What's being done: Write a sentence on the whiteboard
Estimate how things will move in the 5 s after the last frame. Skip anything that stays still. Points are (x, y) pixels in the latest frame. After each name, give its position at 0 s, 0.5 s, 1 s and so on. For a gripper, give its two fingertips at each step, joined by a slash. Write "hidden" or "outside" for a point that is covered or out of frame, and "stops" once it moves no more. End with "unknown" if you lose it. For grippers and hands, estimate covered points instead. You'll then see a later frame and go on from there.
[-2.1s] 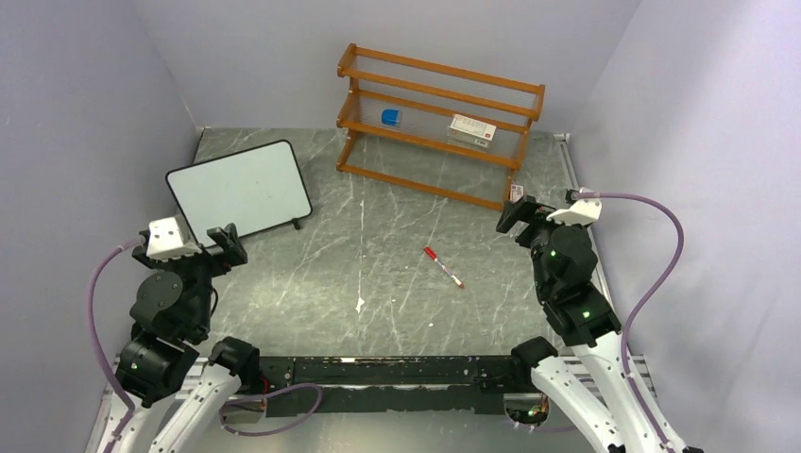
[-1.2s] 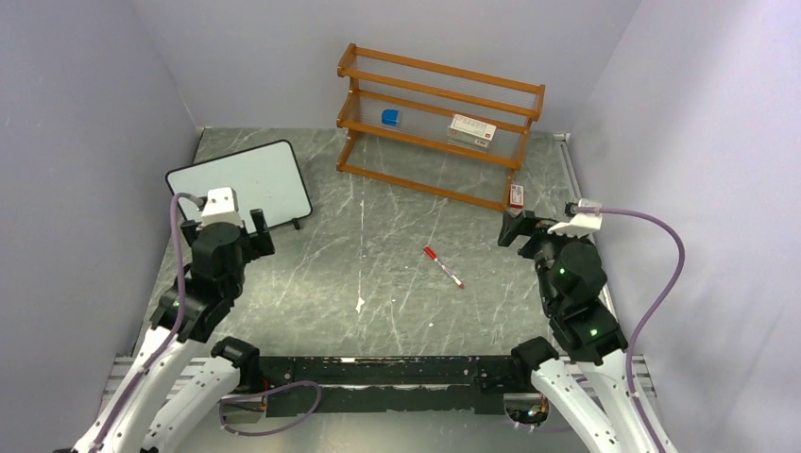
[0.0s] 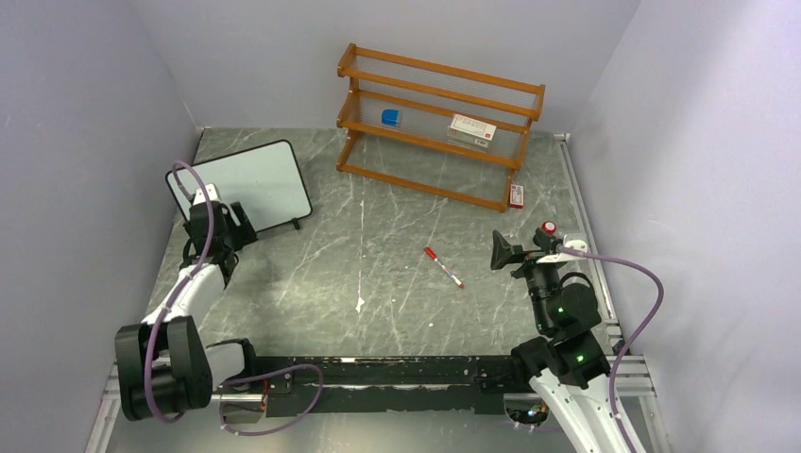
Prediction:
black-framed whiteboard: (242, 193) (242, 192) (249, 188) (274, 188) (299, 203) (318, 222) (344, 225) (355, 229) (366, 233) (380, 231) (386, 229)
robot's left gripper: (217, 240)/(246, 228) (228, 246)/(244, 240) (241, 242)/(245, 241) (263, 240)/(267, 238) (295, 259)/(299, 258) (319, 281)/(322, 279) (342, 283)/(346, 281) (351, 290)/(355, 289) (359, 293)/(362, 291) (372, 286)/(376, 284) (374, 283)/(389, 279)

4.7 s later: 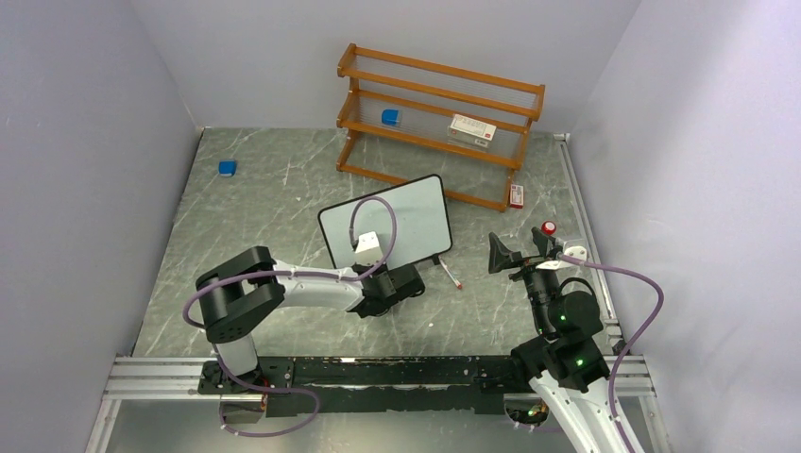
white marker pen: (446, 269) (446, 269) (446, 269) (446, 269) (446, 269) (448, 268) (455, 264) (462, 261) (466, 255) (464, 231) (435, 225)
red marker cap: hidden hidden hidden hidden hidden hidden hidden hidden hidden (459, 194) (424, 201)
robot's left gripper: (376, 283)/(382, 281) (375, 281)/(398, 275) (359, 250)/(398, 252) (292, 193)/(333, 195) (271, 194)/(312, 201) (254, 195)/(296, 200) (249, 196)/(292, 199) (250, 195)/(293, 199) (269, 193)/(309, 201) (308, 191)/(341, 204) (335, 204)/(360, 206)
robot's right gripper: (492, 232)/(532, 226) (488, 232)/(527, 226) (485, 220)/(522, 226) (462, 239)/(495, 243) (453, 260)/(474, 262) (447, 270)/(461, 271) (454, 272)/(459, 272) (462, 267)/(468, 268) (469, 262)/(472, 263) (476, 237)/(479, 237) (435, 228)/(437, 227)

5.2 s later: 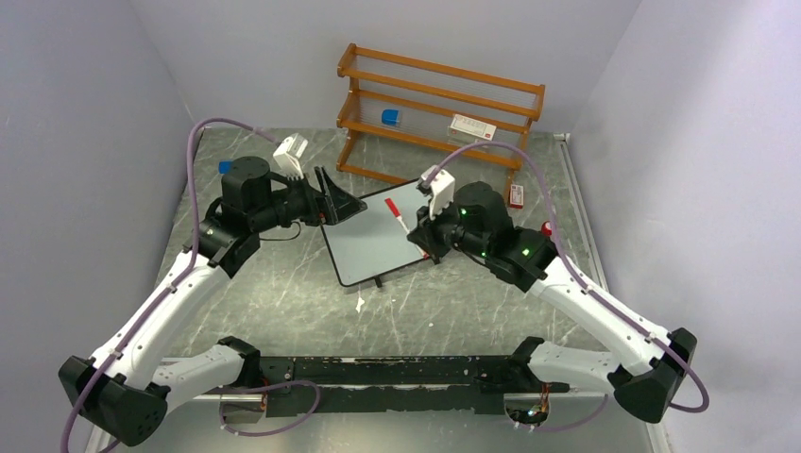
white marker pen: (409, 230) (381, 243) (378, 242) (376, 244) (373, 243) (372, 235) (372, 229) (371, 229) (370, 229) (371, 231) (374, 235)
red marker cap: (392, 206) (358, 221) (357, 222) (354, 225) (348, 231) (345, 228) (345, 224) (345, 224) (345, 224) (340, 222) (326, 216)
robot's left gripper: (344, 204)/(365, 204) (354, 209)/(364, 208) (359, 218)/(363, 217) (359, 219)/(360, 219) (349, 224)/(350, 223) (346, 220)/(347, 218) (347, 215)/(347, 214) (347, 215)/(347, 214) (347, 215)/(347, 214) (346, 217)/(345, 215) (325, 206)/(324, 205)
robot's right gripper: (409, 235)/(411, 233) (380, 244)/(382, 241) (377, 243)/(379, 241) (374, 245)/(380, 239) (391, 222)/(409, 210) (379, 231)/(390, 222) (372, 237)/(378, 231) (371, 235)/(375, 230) (370, 233)/(372, 230) (371, 234)/(372, 233) (384, 239)/(385, 237)

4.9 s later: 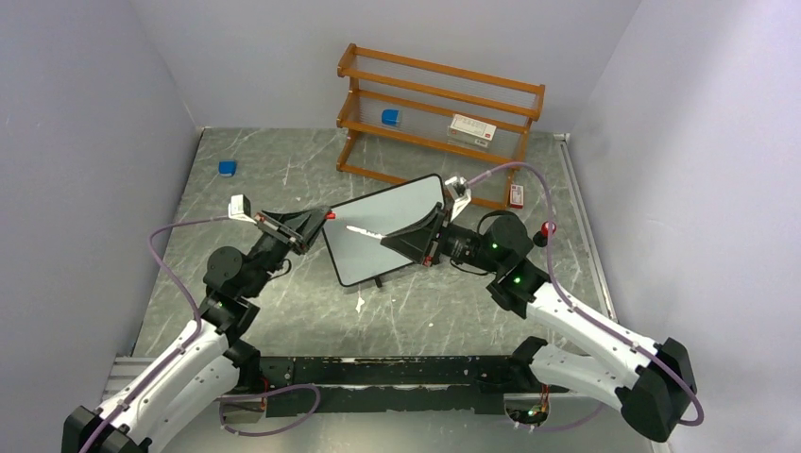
white marker pen: (373, 235) (384, 234) (395, 233) (402, 233) (403, 234) (404, 235) (408, 235) (405, 238) (395, 246) (390, 248) (387, 250)
red marker cap: (328, 216) (310, 220) (292, 226) (280, 238) (282, 253) stops
robot's left gripper: (327, 207)/(327, 206) (310, 194)/(311, 192) (290, 203)/(293, 202) (280, 235)/(283, 235) (283, 253)/(285, 253) (275, 242)/(290, 242) (255, 198)/(288, 196) (275, 194)/(305, 197) (314, 203)/(328, 207) (342, 205)/(346, 207) (350, 209)/(350, 209)
robot's right gripper: (383, 238)/(384, 237) (391, 241)/(393, 239) (400, 239)/(401, 237) (407, 237)/(409, 235) (406, 238)/(409, 236) (406, 237)/(408, 235) (411, 238)/(413, 236) (406, 240)/(408, 238) (397, 248)/(399, 246) (392, 250)/(394, 247) (388, 250)/(391, 248)

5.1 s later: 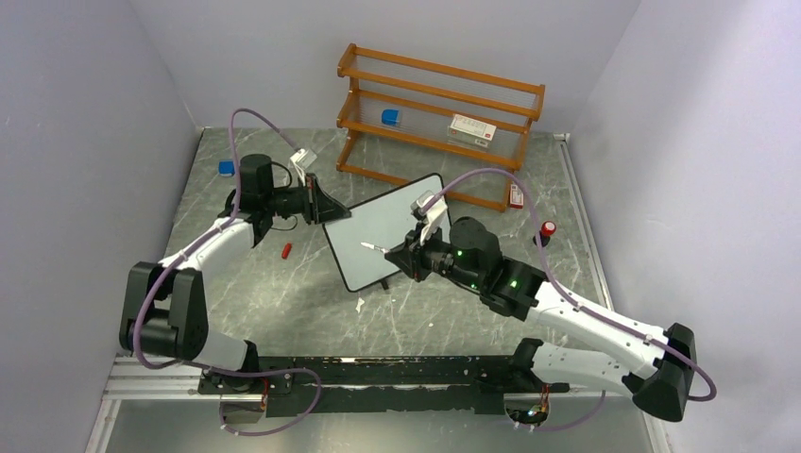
white marker pen: (387, 250) (376, 257) (362, 255) (350, 251) (346, 249) (342, 248) (341, 250) (339, 252) (340, 257) (344, 254) (342, 250)
robot's right gripper: (387, 254)/(389, 251) (375, 260)/(378, 257) (360, 259)/(363, 256) (353, 256)/(356, 253) (350, 253)/(353, 251) (346, 253)/(349, 250) (346, 254)/(349, 252) (349, 262)/(352, 260) (350, 268)/(353, 265) (346, 256)/(350, 254) (345, 253)/(349, 251)

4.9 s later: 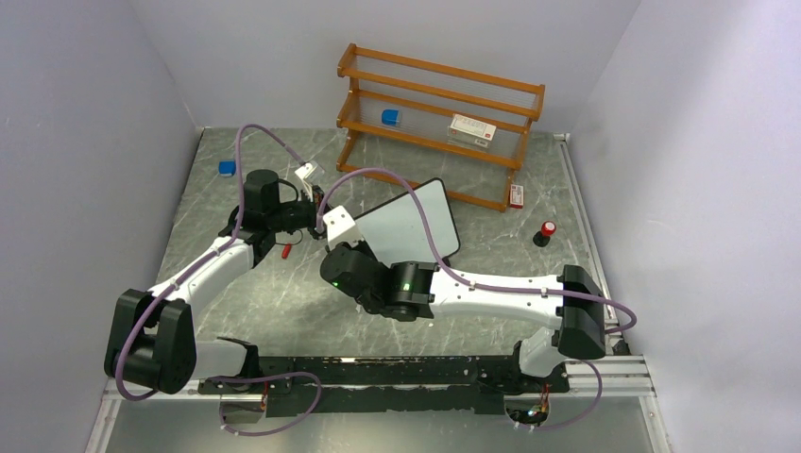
white marker pen: (342, 250) (342, 250) (346, 249) (349, 250) (348, 252) (349, 252) (348, 253) (346, 255) (349, 254) (356, 250) (358, 249)
robot's right gripper: (345, 253)/(349, 251) (346, 253)/(349, 250) (352, 251)/(355, 249) (353, 255)/(356, 253) (351, 259)/(355, 256) (358, 258)/(361, 256) (357, 262)/(360, 260) (353, 265)/(356, 263) (352, 264)/(355, 262) (362, 257)/(366, 255) (363, 255)/(366, 253)

